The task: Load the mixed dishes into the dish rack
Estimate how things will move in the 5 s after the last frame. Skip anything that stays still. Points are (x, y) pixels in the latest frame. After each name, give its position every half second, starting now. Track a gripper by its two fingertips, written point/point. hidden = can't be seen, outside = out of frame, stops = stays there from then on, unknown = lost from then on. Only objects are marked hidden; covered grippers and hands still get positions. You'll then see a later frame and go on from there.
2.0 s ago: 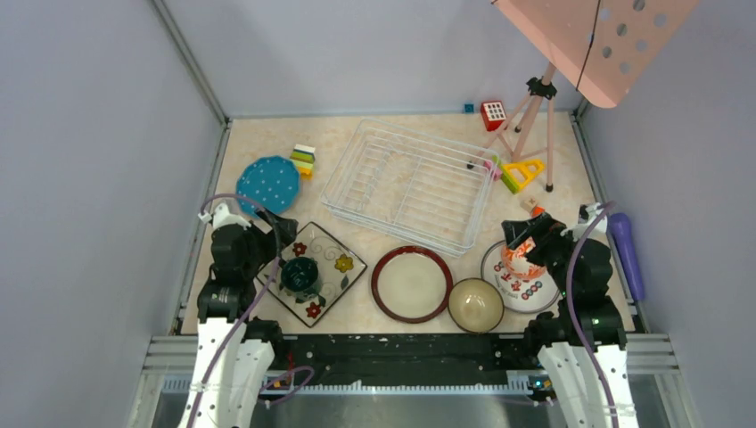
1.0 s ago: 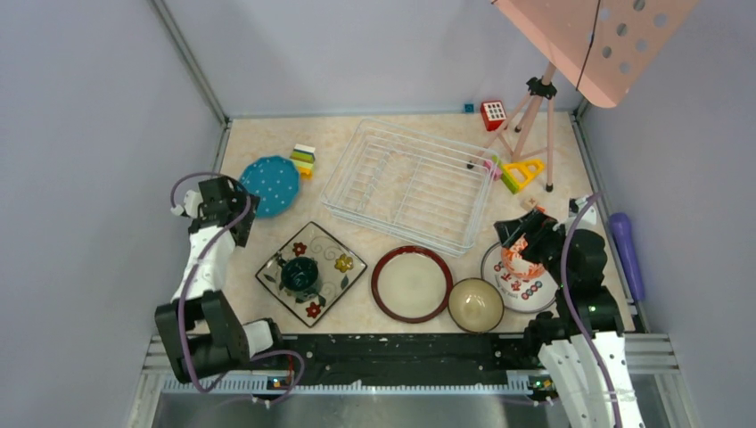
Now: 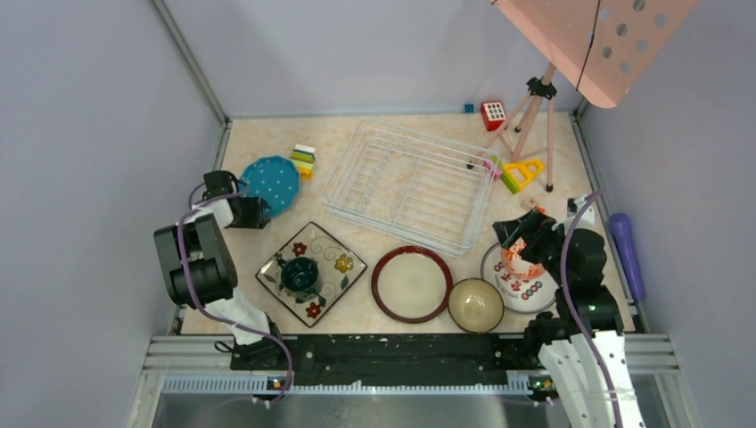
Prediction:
blue polka-dot plate: (268, 186) (267, 184) (274, 175) (316, 162) (362, 162) (396, 168) (402, 166) (406, 146) (402, 130) (400, 118) (405, 122)
robot's left gripper: (268, 220)/(269, 209) (263, 216)/(263, 216) (256, 209)/(256, 209) (302, 194)/(302, 194) (349, 187)/(349, 187) (369, 192)/(369, 192) (372, 189)/(373, 188) (338, 172)/(355, 162) (330, 185)/(351, 177) (323, 188)/(345, 181) (321, 190)/(344, 183)
robot's right gripper: (496, 223)/(523, 234) (494, 221)/(520, 231) (489, 220)/(513, 230) (471, 201)/(489, 210) (437, 179)/(455, 184) (423, 162)/(441, 167) (421, 163)/(424, 164) (423, 132)/(428, 131) (414, 111)/(419, 107) (411, 106)/(415, 101) (416, 110)/(420, 106)

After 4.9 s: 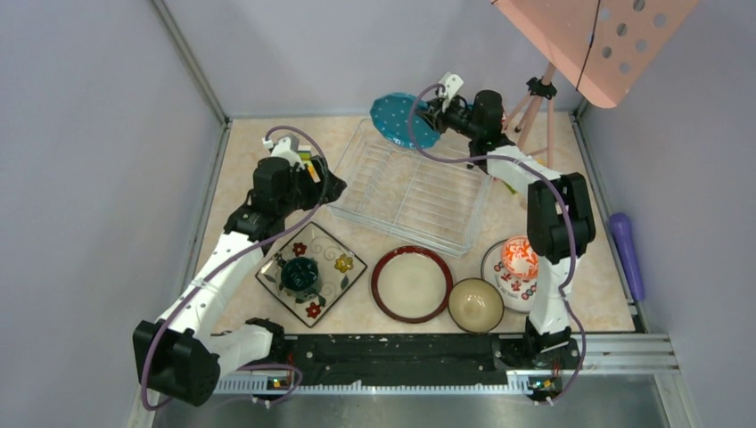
blue polka-dot plate: (405, 121) (404, 135) (399, 142) stops
red-rimmed cream plate: (411, 284) (411, 284) (411, 284) (411, 284) (411, 284) (411, 284) (411, 284) (413, 284) (416, 285) (398, 281) (382, 272)
robot's left gripper: (321, 190)/(344, 183) (321, 191)/(344, 184) (311, 199)/(340, 189) (320, 208)/(347, 200) (352, 249)/(376, 247) (369, 264)/(389, 265) (372, 267)/(393, 268) (381, 268)/(394, 269) (387, 267)/(387, 267) (368, 265)/(368, 265) (350, 255)/(350, 255)
robot's right gripper: (416, 110)/(420, 105) (414, 123)/(418, 118) (409, 123)/(426, 105) (423, 99)/(450, 91) (435, 166)/(459, 167) (447, 203)/(473, 206) (454, 219)/(480, 218) (450, 223)/(476, 220) (448, 224)/(473, 221) (435, 241)/(456, 237) (422, 248)/(442, 242)

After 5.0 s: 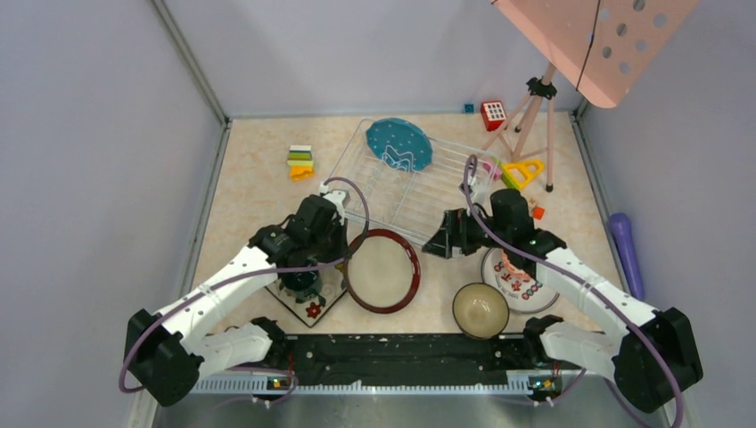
red-rimmed cream plate: (382, 271) (377, 260) (376, 225) (379, 211) (396, 182) (400, 139) (396, 133) (394, 132) (396, 135) (399, 145) (399, 145)
robot's left gripper: (349, 255)/(349, 255) (346, 249)/(346, 249) (336, 212)/(336, 212) (340, 197)/(340, 197) (318, 193)/(339, 190) (303, 209)/(325, 204) (287, 220)/(309, 213) (284, 224)/(307, 217) (282, 229)/(305, 221) (277, 242)/(299, 232) (281, 255)/(289, 250)
robot's right gripper: (423, 247)/(443, 241) (424, 226)/(446, 217) (408, 219)/(424, 212) (406, 204)/(409, 204) (423, 176)/(425, 176) (423, 130)/(426, 128) (410, 130)/(412, 128) (412, 115)/(414, 112) (416, 129)/(418, 127) (406, 129)/(427, 108) (407, 128)/(432, 109)

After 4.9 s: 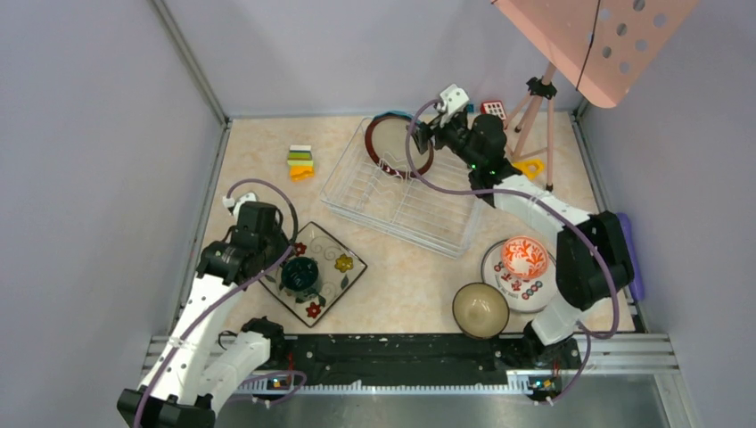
dark green mug: (301, 277) (301, 277) (301, 277) (309, 269) (329, 232) (366, 187) (378, 178) (382, 179) (390, 181) (425, 172) (442, 181)
robot's left gripper: (279, 255)/(290, 248) (276, 281)/(291, 271) (285, 293)/(296, 284) (291, 287)/(291, 287) (315, 240)/(315, 240) (354, 192)/(354, 192) (366, 183)/(366, 183) (374, 188)/(374, 188) (369, 189)/(372, 187) (334, 200)/(347, 196) (314, 211)/(331, 209)
robot's right gripper: (406, 126)/(431, 106) (413, 142)/(439, 123) (415, 150)/(440, 134) (415, 164)/(437, 149) (405, 186)/(420, 181) (408, 190)/(407, 193) (407, 185)/(396, 194) (398, 183)/(386, 195) (394, 183)/(389, 193) (420, 175)/(440, 182) (437, 191)/(466, 188)

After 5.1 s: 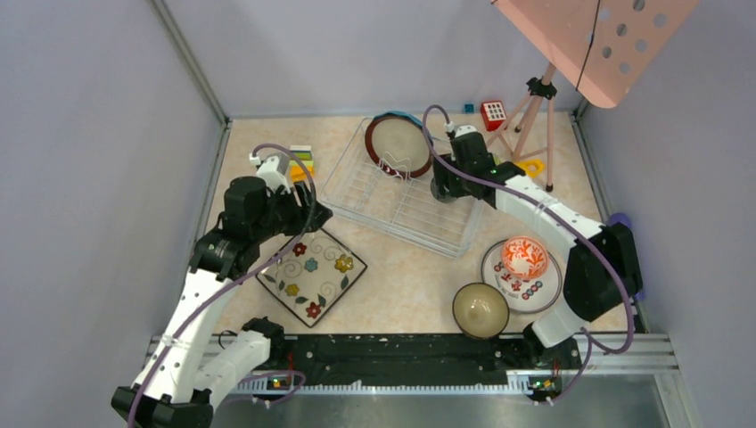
robot's left gripper: (313, 214)/(330, 212) (313, 219)/(330, 218) (314, 220)/(332, 219) (314, 221)/(332, 220) (315, 222)/(333, 221) (315, 224)/(338, 222) (331, 230)/(354, 229) (393, 263)/(416, 267) (434, 285)/(458, 291) (441, 299)/(458, 303) (451, 305)/(451, 305)
robot's right gripper: (439, 189)/(468, 184) (440, 181)/(465, 169) (439, 177)/(463, 164) (438, 177)/(461, 165) (439, 183)/(462, 170) (436, 178)/(464, 164) (444, 173)/(478, 165) (469, 189)/(505, 192) (486, 197)/(524, 203) stops

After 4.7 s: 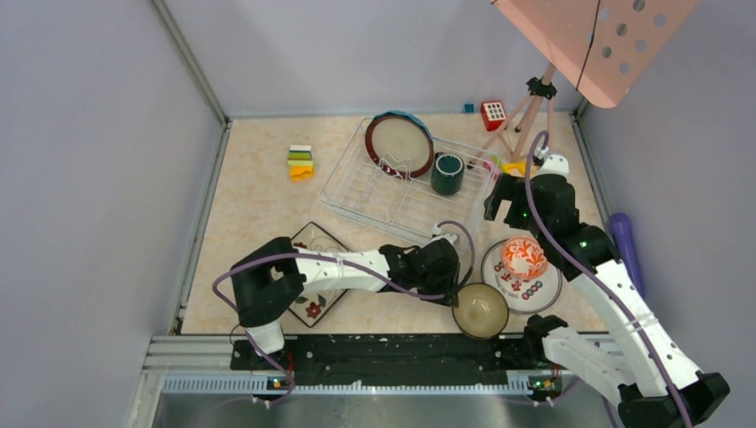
beige bowl: (481, 310) (469, 316) (441, 280) (400, 231) (394, 207) (398, 196) (399, 195) (398, 196) (397, 202) (399, 203) (429, 201)
robot's left gripper: (446, 302)/(457, 304) (449, 305)/(449, 305) (422, 275)/(422, 275) (367, 223)/(367, 223) (374, 206)/(374, 206) (377, 198)/(377, 198) (378, 198)/(378, 198) (377, 199)/(377, 199) (376, 204)/(376, 204) (370, 206)/(375, 205) (349, 200)/(362, 196)
robot's right gripper: (487, 201)/(525, 207) (483, 202)/(520, 208) (468, 203)/(502, 207) (432, 201)/(447, 205) (425, 195)/(432, 202) (416, 198)/(424, 207) (412, 201)/(420, 208) (411, 199)/(419, 207) (409, 199)/(419, 207) (407, 200)/(417, 207) (425, 196)/(448, 199)

